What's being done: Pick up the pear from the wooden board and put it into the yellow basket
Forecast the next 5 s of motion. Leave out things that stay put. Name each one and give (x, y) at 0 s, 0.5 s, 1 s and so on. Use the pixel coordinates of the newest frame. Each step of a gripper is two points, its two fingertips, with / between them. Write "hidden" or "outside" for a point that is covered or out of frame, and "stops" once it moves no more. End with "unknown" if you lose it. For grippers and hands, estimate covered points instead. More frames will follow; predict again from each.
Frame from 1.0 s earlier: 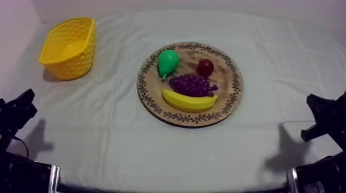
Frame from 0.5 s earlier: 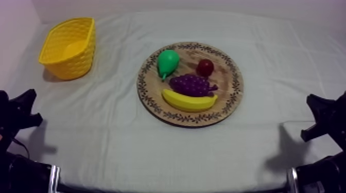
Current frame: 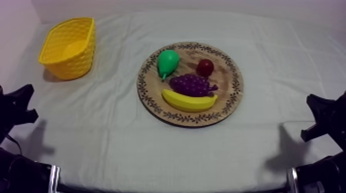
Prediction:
robot's left gripper: (28, 89)/(28, 89) (14, 41)/(14, 41) outside outside outside outside (135, 10)/(163, 11) (134, 19)/(174, 20) (147, 49)/(180, 54) (152, 62)/(183, 69) (158, 66)/(179, 71)

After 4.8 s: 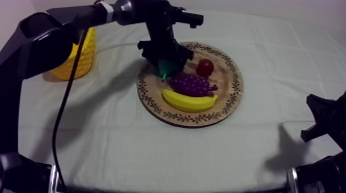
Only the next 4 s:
green toy pear: (168, 63) (165, 59) (123, 39) (82, 19) (66, 19) (68, 33) (70, 46) (72, 51) (70, 47)
robot's left gripper: (155, 66)/(181, 72) (155, 60)/(175, 65) (114, 10)/(138, 10) (64, 6)/(86, 3) (47, 21)/(74, 18) (29, 12)/(53, 7) (7, 18)/(15, 15) (5, 62)/(5, 62) (24, 92)/(24, 92)

